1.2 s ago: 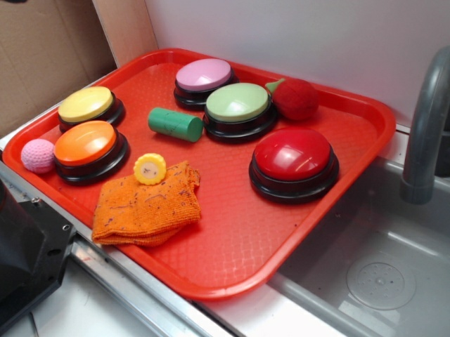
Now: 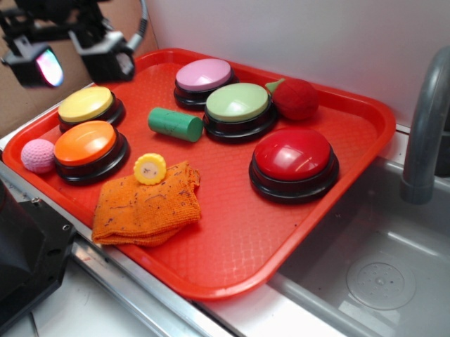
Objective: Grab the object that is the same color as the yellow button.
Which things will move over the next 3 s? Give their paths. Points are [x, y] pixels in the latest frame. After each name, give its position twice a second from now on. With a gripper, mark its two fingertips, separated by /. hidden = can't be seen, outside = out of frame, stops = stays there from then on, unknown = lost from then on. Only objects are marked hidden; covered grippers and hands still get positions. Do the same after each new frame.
yellow toy corn piece: [150, 169] [150, 169] [150, 169] [149, 169] [144, 155] [129, 113] [114, 73]
robot's right gripper: [62, 93]/[119, 88] [103, 135]/[161, 124] [124, 176]/[178, 162] [139, 189]/[191, 175] [141, 176]/[181, 167] [129, 127]/[170, 125] [107, 59]/[143, 68]

